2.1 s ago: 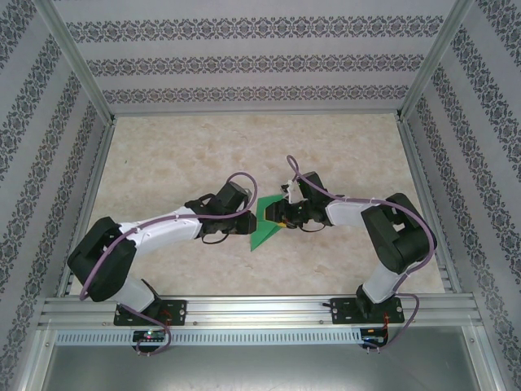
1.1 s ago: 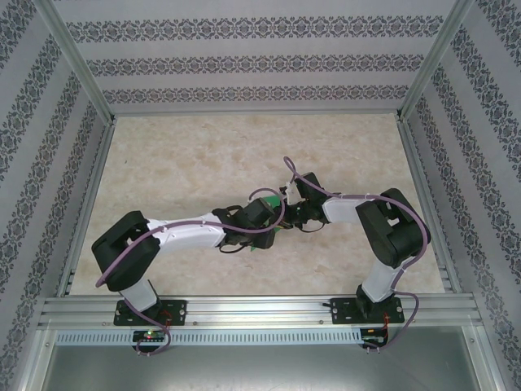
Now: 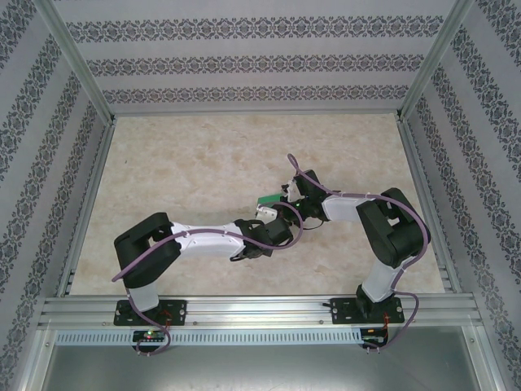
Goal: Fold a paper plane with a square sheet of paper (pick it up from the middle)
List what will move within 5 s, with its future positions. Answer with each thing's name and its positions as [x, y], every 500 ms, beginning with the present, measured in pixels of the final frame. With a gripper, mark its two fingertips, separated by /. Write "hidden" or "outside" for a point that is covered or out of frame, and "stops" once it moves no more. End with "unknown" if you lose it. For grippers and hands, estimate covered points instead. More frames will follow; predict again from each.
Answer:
robot's left gripper: [254, 235]/[263, 238] [251, 240]/[259, 243] [251, 237]/[259, 240] [252, 237]/[258, 239] [253, 238]/[256, 239] [255, 241]/[255, 241] [252, 237]/[252, 237] stops
robot's right gripper: [266, 220]/[267, 221] [264, 216]/[266, 217] [264, 216]/[266, 217] [264, 216]/[266, 217] [264, 216]/[266, 217] [263, 216]/[267, 218] [266, 203]/[275, 209] [260, 212]/[264, 215] [256, 216]/[258, 218] stops

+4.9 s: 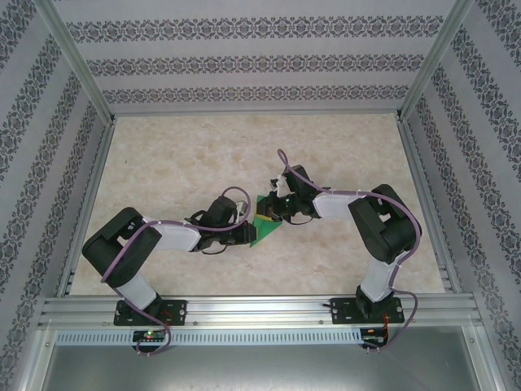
robot's right gripper: [254, 214]/[257, 215] [254, 214]/[257, 216] [253, 213]/[257, 216] [255, 212]/[258, 215] [256, 201]/[260, 204] [251, 206]/[255, 209] [250, 209]/[254, 212] stops

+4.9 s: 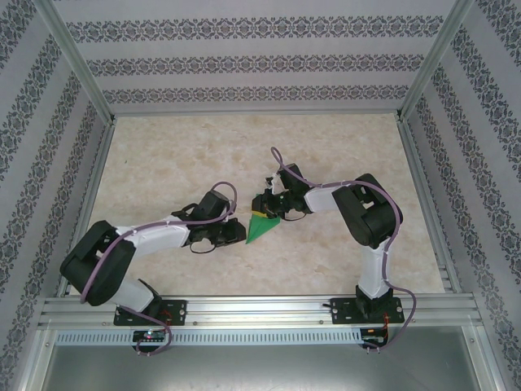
robot's left gripper: [242, 239]/[245, 238] [256, 230]/[259, 229] [254, 238]/[255, 238] [252, 241]/[253, 240] [242, 253]/[243, 253] [253, 234]/[255, 233] [253, 236]/[254, 236] stops
robot's right gripper: [250, 211]/[253, 213] [250, 211]/[253, 213] [250, 211]/[253, 213] [250, 211]/[253, 213] [250, 212]/[253, 214] [250, 212]/[252, 214] [249, 211]/[253, 213] [259, 196]/[259, 196] [252, 222]/[252, 222] [253, 219]/[254, 220] [258, 205]/[260, 206]

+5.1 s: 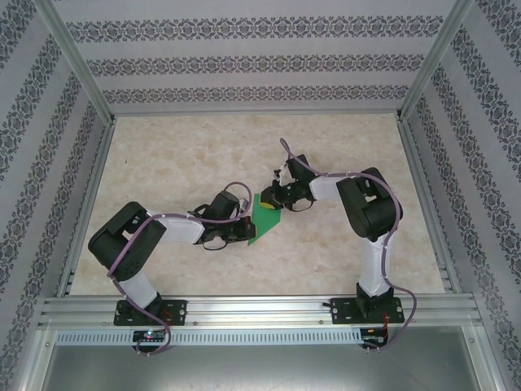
robot's left gripper: [253, 237]/[253, 237] [253, 237]/[253, 237] [254, 237]/[254, 237] [254, 236]/[254, 236] [254, 237]/[254, 236] [248, 244]/[248, 244] [230, 259]/[232, 258] [240, 232]/[243, 231] [253, 219]/[254, 219] [251, 224]/[251, 224] [251, 224]/[252, 224]
robot's right gripper: [260, 202]/[261, 203] [267, 193]/[268, 194] [281, 177]/[283, 178] [256, 208]/[257, 209] [254, 214]/[256, 215] [254, 215]/[255, 216] [253, 215]/[255, 216] [254, 200]/[259, 203] [275, 210]/[283, 216] [273, 214]/[281, 219] [266, 212]/[274, 218]

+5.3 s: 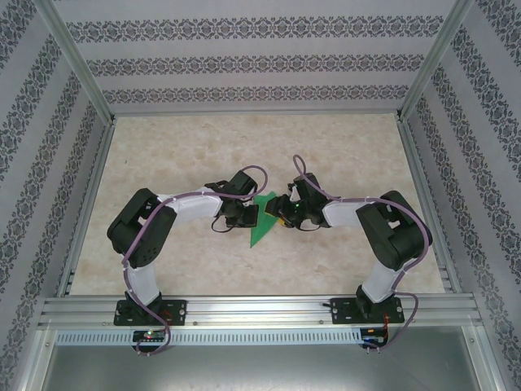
green folded paper: [263, 217] [262, 218] [260, 218] [260, 218] [260, 218] [273, 215] [284, 215] [256, 227] [247, 229] stops
robot's left gripper: [253, 225]/[253, 225] [255, 229]/[256, 229] [252, 231]/[253, 230] [251, 231]/[251, 231] [249, 229]/[249, 229] [237, 222]/[238, 222] [201, 219]/[205, 217] [176, 224]/[183, 221] [190, 232]/[199, 228] [216, 235]/[225, 231] [208, 218]/[219, 215]
robot's right gripper: [264, 212]/[272, 218] [259, 210]/[266, 215] [260, 214]/[266, 218] [258, 218]/[262, 220] [258, 218]/[260, 219] [264, 208]/[264, 208] [286, 207]/[286, 207] [246, 231]/[254, 228] [243, 219]/[256, 220] [259, 225]/[259, 225] [274, 201]/[274, 201]

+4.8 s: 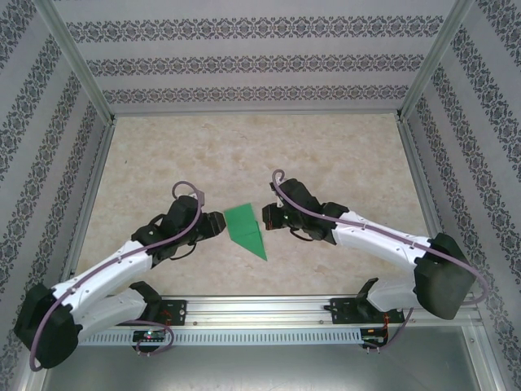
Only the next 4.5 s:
robot's left gripper: [213, 224]/[223, 221] [209, 225]/[221, 221] [214, 236]/[225, 231] [218, 238]/[229, 233] [225, 237]/[237, 232] [232, 236]/[244, 229] [240, 231]/[248, 226] [242, 231]/[249, 227] [246, 226]/[247, 226] [245, 223]/[245, 223]
robot's right gripper: [263, 215]/[263, 215] [270, 208]/[270, 208] [254, 232]/[254, 232] [257, 233]/[257, 233] [260, 236]/[260, 236] [259, 236]/[259, 236] [260, 236]/[260, 236] [260, 235]/[260, 236] [261, 233]/[264, 233] [263, 242]/[271, 237]

